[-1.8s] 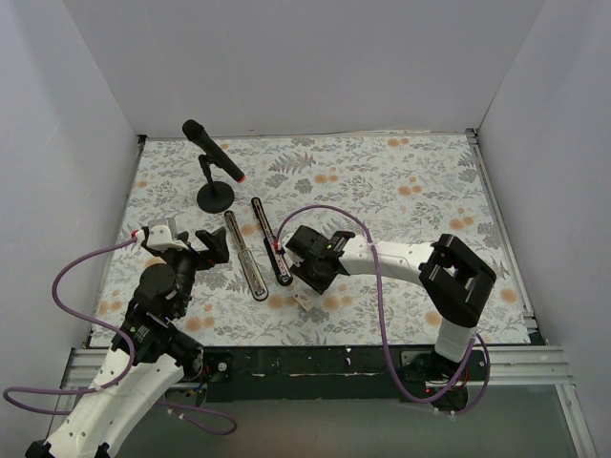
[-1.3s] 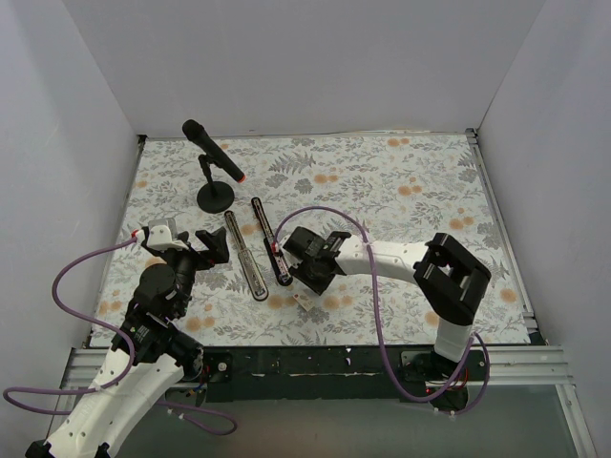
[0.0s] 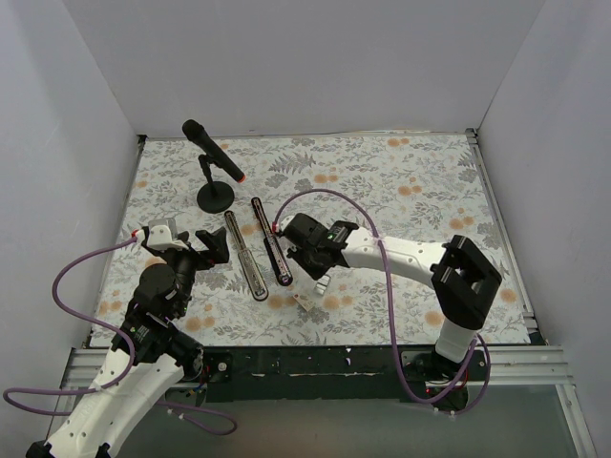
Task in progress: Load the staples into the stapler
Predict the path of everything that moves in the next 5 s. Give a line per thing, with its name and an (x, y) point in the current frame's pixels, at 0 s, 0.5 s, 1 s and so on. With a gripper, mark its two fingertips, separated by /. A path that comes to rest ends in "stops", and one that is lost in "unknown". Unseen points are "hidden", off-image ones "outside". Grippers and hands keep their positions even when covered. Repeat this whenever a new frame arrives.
robot's right gripper: (313, 272)/(315, 270) (313, 246)/(315, 244) (293, 246)/(296, 245) (275, 248)/(278, 246) stops

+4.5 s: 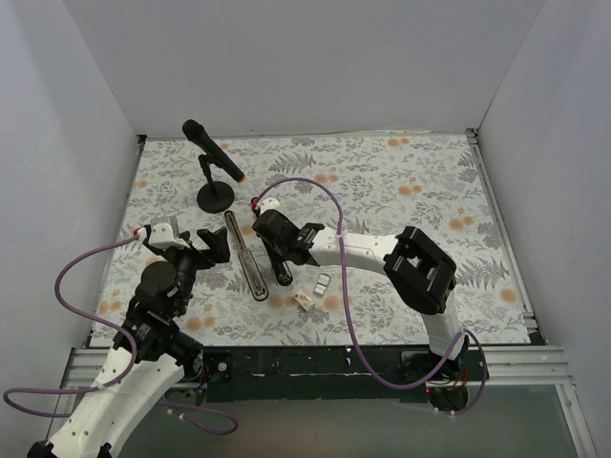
robot's right gripper: (274, 252)/(276, 251) (274, 252)/(276, 251) (274, 252)/(277, 251) (274, 252)/(277, 251) (274, 253)/(277, 251) (273, 253)/(278, 251) (271, 254)/(279, 250) (268, 255)/(280, 250) (273, 262)/(286, 256) (262, 247)/(274, 241) (266, 250)/(275, 245)

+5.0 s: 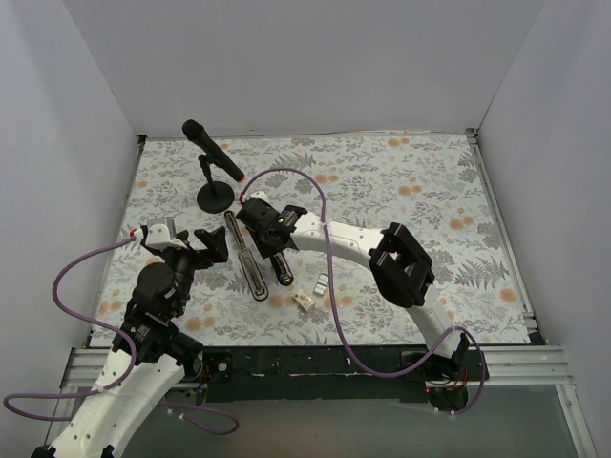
robot's right gripper: (266, 251)/(275, 246) (268, 252)/(277, 247) (269, 254)/(276, 250) (271, 252)/(274, 251) (273, 250)/(276, 249) (290, 239)/(293, 237) (353, 250)/(356, 249) (359, 256)/(362, 255) (356, 264)/(363, 261) stops

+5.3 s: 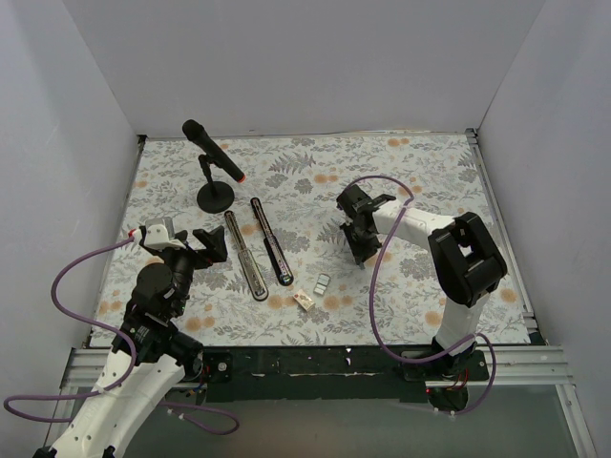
robot's right gripper: (358, 261)/(361, 260) (337, 252)/(340, 251) (290, 244)/(293, 243) (279, 243)/(282, 242) (274, 245)/(277, 244) stops

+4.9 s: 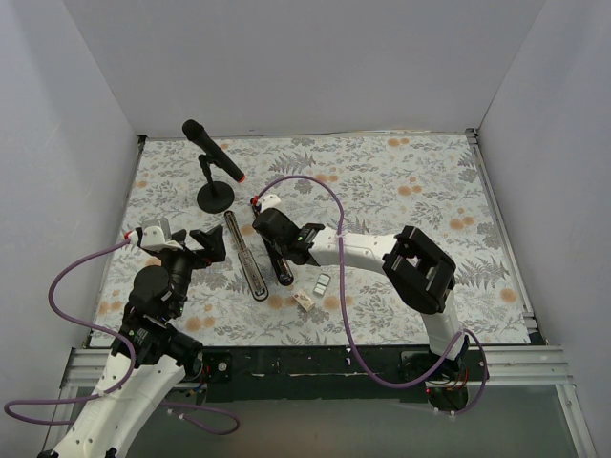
black stapler: (272, 242) (272, 242) (272, 242) (272, 242) (272, 242) (272, 242) (271, 242) (270, 242) (280, 240) (286, 239) (292, 238)
robot's left gripper: (185, 229)/(220, 224) (185, 229)/(220, 224) (185, 229)/(220, 224) (184, 229)/(219, 224) (185, 229)/(220, 224) (200, 233)/(232, 225) (203, 234)/(234, 225) (220, 234)/(248, 224) (246, 221)/(269, 204) (251, 222)/(271, 201) (245, 221)/(261, 206)
robot's right gripper: (273, 246)/(276, 244) (273, 246)/(276, 245) (273, 247)/(276, 246) (271, 252)/(282, 246) (277, 239)/(291, 231) (275, 265)/(291, 255) (282, 272)/(291, 266) (291, 269)/(295, 265) (322, 253)/(325, 249) stops

